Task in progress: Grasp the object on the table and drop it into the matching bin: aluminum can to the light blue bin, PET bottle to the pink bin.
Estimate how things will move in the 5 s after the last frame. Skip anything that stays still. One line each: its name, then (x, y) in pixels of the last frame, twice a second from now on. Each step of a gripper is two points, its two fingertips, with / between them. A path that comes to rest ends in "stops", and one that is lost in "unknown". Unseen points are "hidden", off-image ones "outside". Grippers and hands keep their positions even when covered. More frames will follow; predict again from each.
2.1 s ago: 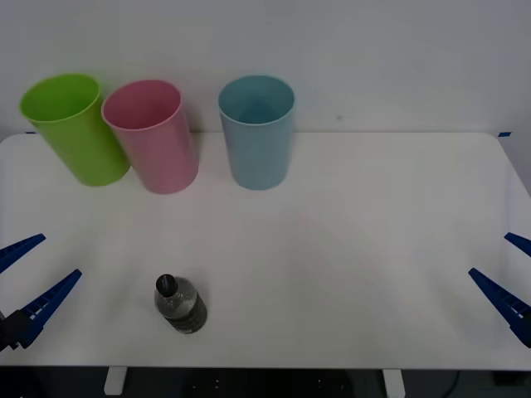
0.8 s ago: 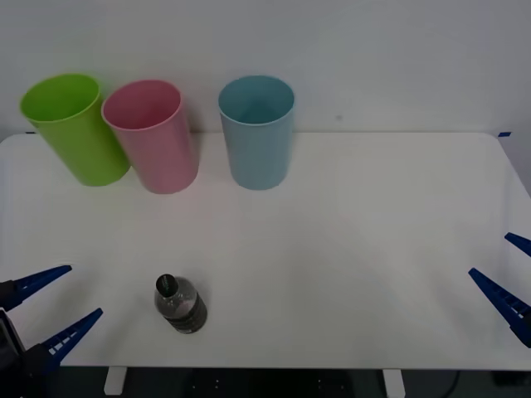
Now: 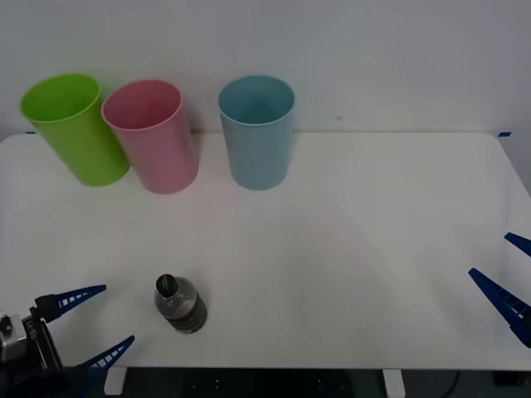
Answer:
PET bottle with black cap: (180, 304) (180, 304) (180, 304) (180, 304) (180, 304) (180, 305) (175, 303) (149, 287) (117, 266) (88, 232) (61, 185)
robot's left gripper: (129, 333)/(103, 288) (149, 334)/(125, 287) (172, 328)/(147, 284) (187, 325)/(164, 280) (202, 323)/(179, 278) (201, 318)/(182, 283) (192, 301)/(188, 293) (166, 290)/(162, 283) (134, 266)/(128, 260) (105, 228)/(98, 224) (76, 180)/(69, 177)

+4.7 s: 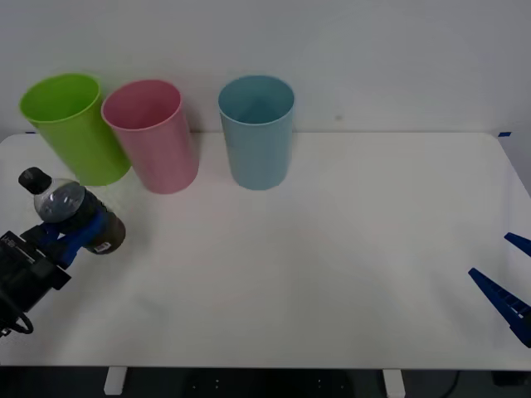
PET bottle with black cap: (76, 214) (48, 160) (44, 109) (59, 72) (88, 53) (109, 44) (129, 70) (156, 127) (165, 141) (161, 139) (154, 141)
robot's left gripper: (94, 209)/(87, 205) (62, 154)/(55, 151) (52, 98)/(45, 96) (72, 65)/(64, 64) (99, 48)/(91, 47) (124, 39)/(117, 38) (131, 40)/(113, 37) (144, 43)/(101, 37) (124, 60)/(81, 54) (96, 94)/(54, 85) (65, 156)/(25, 135)

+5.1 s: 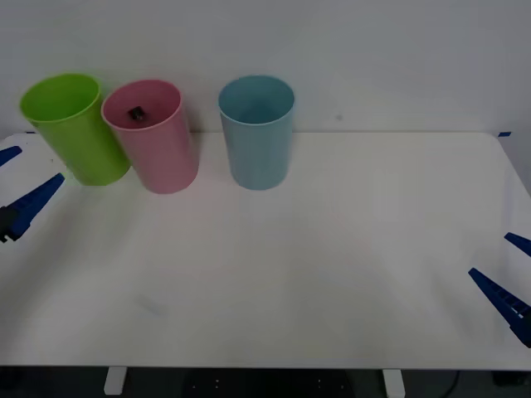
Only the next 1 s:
robot's left gripper: (56, 175)/(17, 150) (25, 237)/outside (6, 281)/outside

